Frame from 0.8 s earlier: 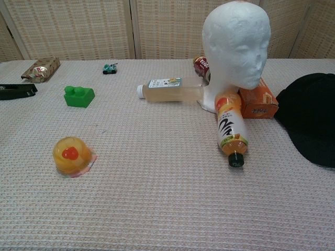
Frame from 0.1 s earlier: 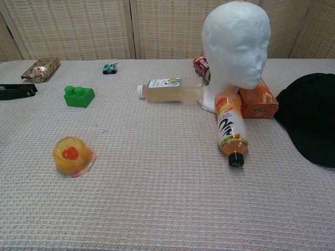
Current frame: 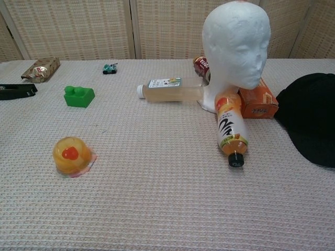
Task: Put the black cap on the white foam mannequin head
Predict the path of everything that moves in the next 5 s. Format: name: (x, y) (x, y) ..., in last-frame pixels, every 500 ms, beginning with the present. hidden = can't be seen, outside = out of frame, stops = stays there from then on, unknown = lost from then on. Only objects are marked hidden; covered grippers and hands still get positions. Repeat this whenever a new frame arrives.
black baseball cap: (320, 119) (320, 119) (320, 119) (320, 119) (320, 118) (324, 99) (329, 80) (328, 54) (301, 10) (259, 13) (249, 27)

